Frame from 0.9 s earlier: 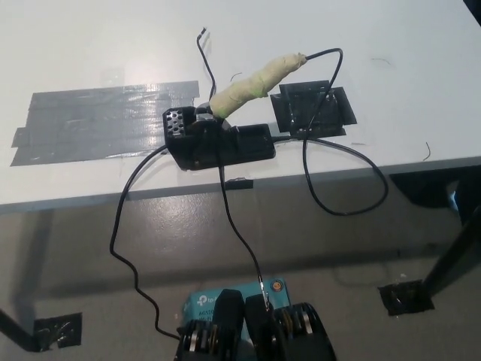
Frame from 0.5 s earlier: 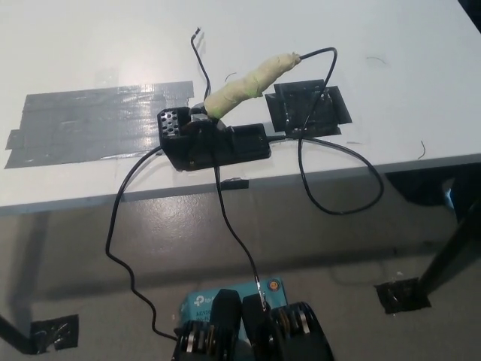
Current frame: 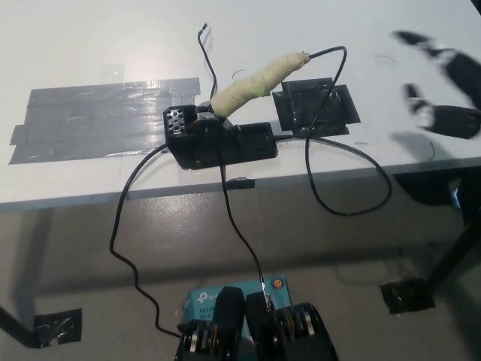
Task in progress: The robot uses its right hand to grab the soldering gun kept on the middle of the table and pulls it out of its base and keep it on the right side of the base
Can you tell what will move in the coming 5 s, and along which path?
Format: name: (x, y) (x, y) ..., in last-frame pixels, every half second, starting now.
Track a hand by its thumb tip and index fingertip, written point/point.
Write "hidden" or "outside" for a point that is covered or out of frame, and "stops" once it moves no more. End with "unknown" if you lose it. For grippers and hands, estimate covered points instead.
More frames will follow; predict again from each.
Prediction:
soldering iron with yellow taped handle: (255, 85) (255, 85) (255, 85) (255, 85) (255, 87) (259, 90) (262, 90) (267, 88) (293, 66) (365, 3) (370, 27)
right robot hand: (410, 86)/(395, 34) (325, 78)/(297, 35) (298, 65)/(263, 20) (282, 82)/(245, 48) (281, 88)/(250, 70) (282, 90)/(250, 64) (282, 92)/(257, 65) (284, 92)/(270, 71) (311, 74)/(304, 52) (392, 16)/(384, 3) (398, 33)/(395, 18)

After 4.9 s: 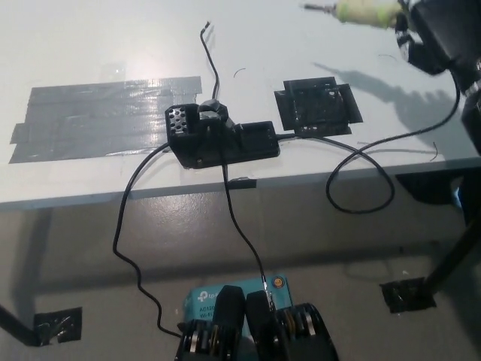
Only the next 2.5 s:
soldering iron with yellow taped handle: (374, 14) (358, 80) (348, 124) (349, 128) (353, 130) (349, 130)
right robot hand: (401, 20)/(398, 5) (383, 86)/(384, 70) (371, 133)/(374, 105) (368, 149)/(372, 95) (434, 154)/(425, 102) outside

